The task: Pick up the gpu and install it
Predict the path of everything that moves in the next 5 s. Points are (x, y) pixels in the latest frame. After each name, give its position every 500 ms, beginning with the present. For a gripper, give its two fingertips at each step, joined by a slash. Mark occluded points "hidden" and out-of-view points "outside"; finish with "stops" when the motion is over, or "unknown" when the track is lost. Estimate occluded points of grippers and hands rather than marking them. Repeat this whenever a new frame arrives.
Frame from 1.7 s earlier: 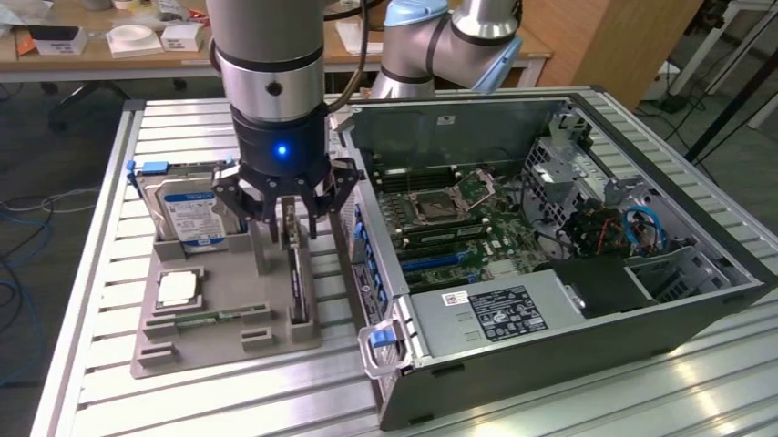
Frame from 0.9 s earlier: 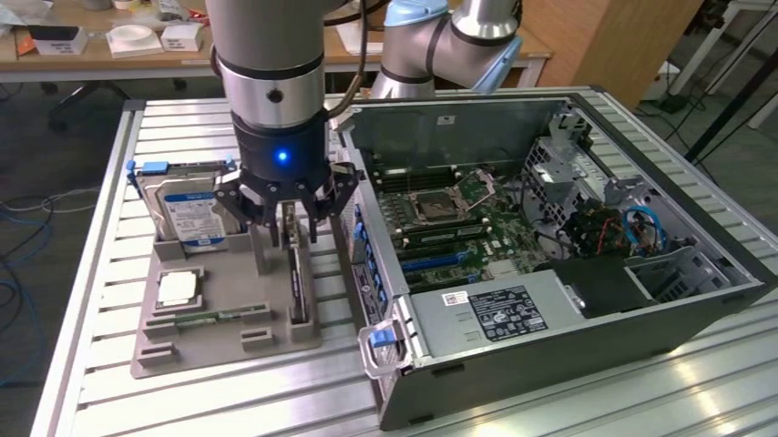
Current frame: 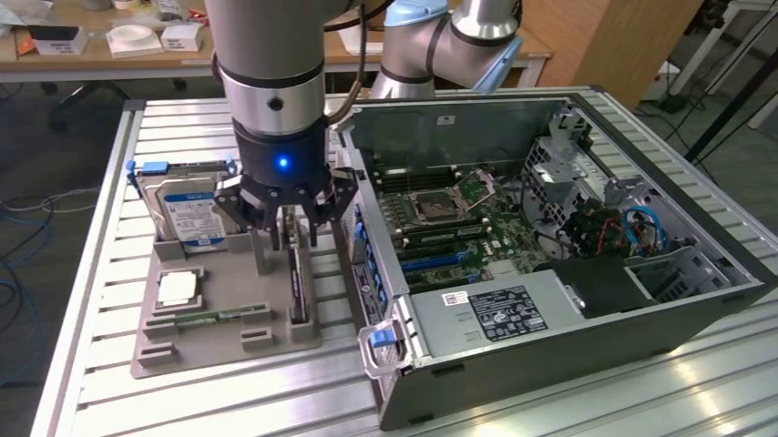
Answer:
gripper: (312, 242)/(279, 246) (312, 245)/(279, 248) (312, 247)/(279, 250) (312, 249)/(279, 252) (312, 251)/(280, 255) (312, 253)/(280, 256) (313, 254)/(280, 258) (313, 257)/(280, 261) (314, 261)/(281, 264) stops

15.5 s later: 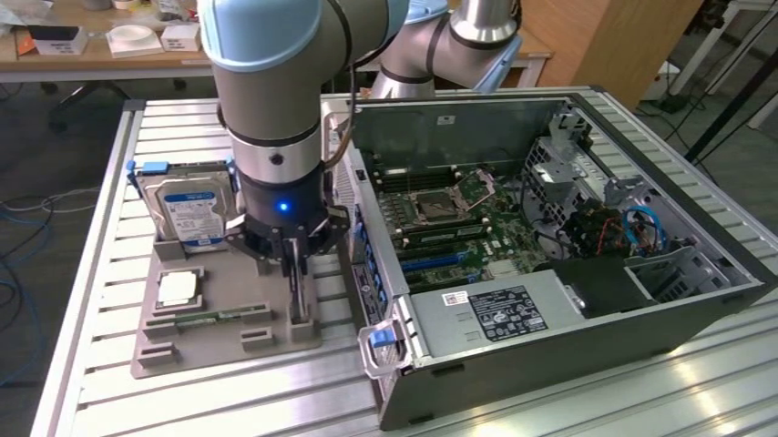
graphics card: (294, 265) (294, 260) (294, 257) (293, 255) (293, 255) (293, 254) (293, 252) (293, 249) (293, 246) (292, 243) (292, 240)
gripper: (302, 270)/(288, 272) (301, 267)/(288, 268) (301, 262)/(287, 264) (301, 261)/(287, 262) (301, 261)/(287, 262) (301, 260)/(287, 261) (301, 258)/(287, 259) (301, 255)/(286, 257) (300, 253)/(286, 254) (300, 250)/(286, 251) (300, 246)/(286, 248)

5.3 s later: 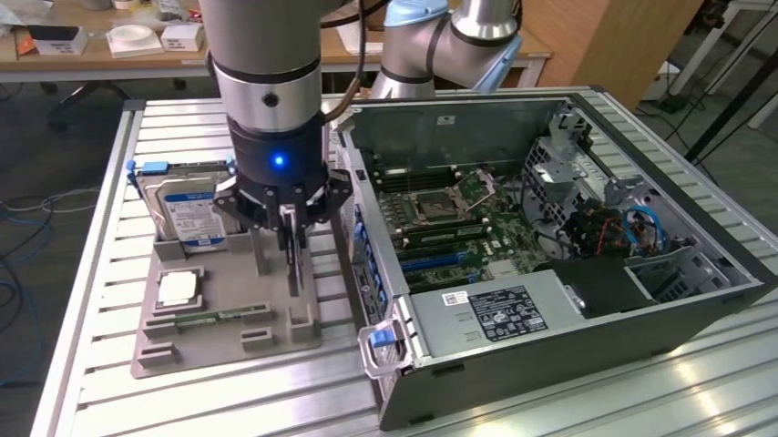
graphics card: (292, 238) (292, 234) (292, 231) (291, 227) (291, 222) (291, 218) (291, 214) (290, 211) (290, 208) stops
gripper: (300, 244)/(285, 245) (299, 241)/(285, 242) (299, 237)/(284, 238) (299, 233)/(284, 235) (299, 229)/(284, 230) (298, 224)/(283, 226) (298, 220)/(283, 222) (298, 217)/(282, 218) (298, 214)/(282, 215) (298, 211)/(282, 212) (297, 208)/(281, 209)

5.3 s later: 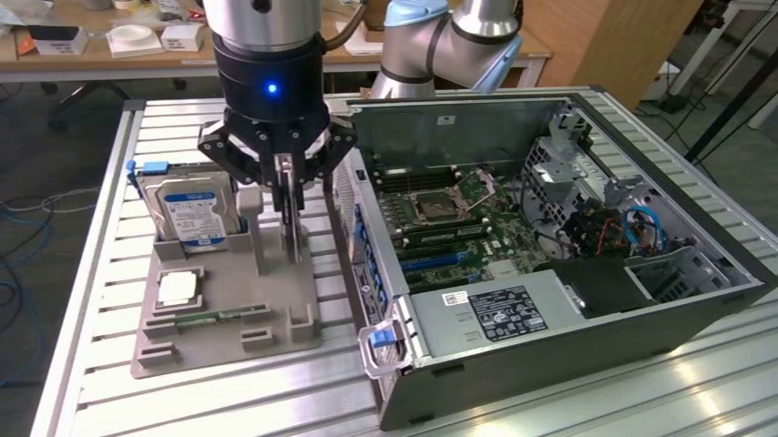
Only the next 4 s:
graphics card: (289, 200) (289, 196) (288, 193) (288, 189) (288, 186) (288, 182) (288, 180) (288, 177) (287, 172)
gripper: (297, 206)/(281, 207) (297, 203)/(281, 204) (297, 199)/(280, 200) (297, 195)/(280, 196) (296, 191)/(280, 192) (296, 187)/(279, 188) (296, 184)/(279, 185) stops

